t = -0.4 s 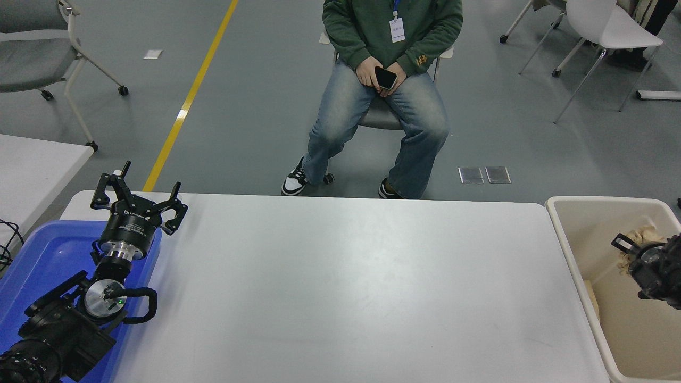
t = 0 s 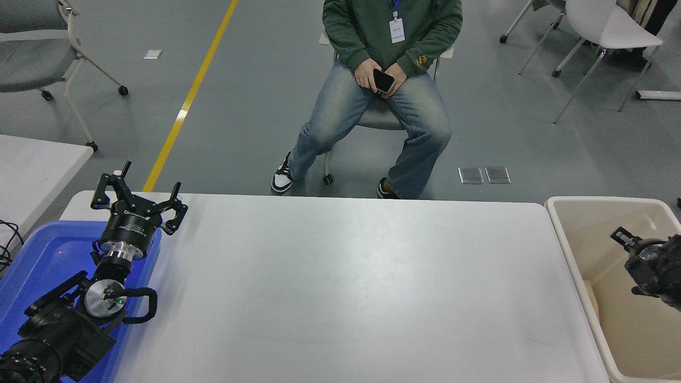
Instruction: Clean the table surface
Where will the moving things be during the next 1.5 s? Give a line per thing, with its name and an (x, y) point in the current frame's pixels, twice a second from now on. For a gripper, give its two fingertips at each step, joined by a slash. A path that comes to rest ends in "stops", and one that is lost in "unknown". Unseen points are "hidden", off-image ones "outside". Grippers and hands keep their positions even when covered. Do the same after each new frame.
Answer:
robot's right gripper: (620, 231)/(661, 260) (631, 219)/(668, 250) (607, 195)/(630, 231) (530, 164)/(538, 202)

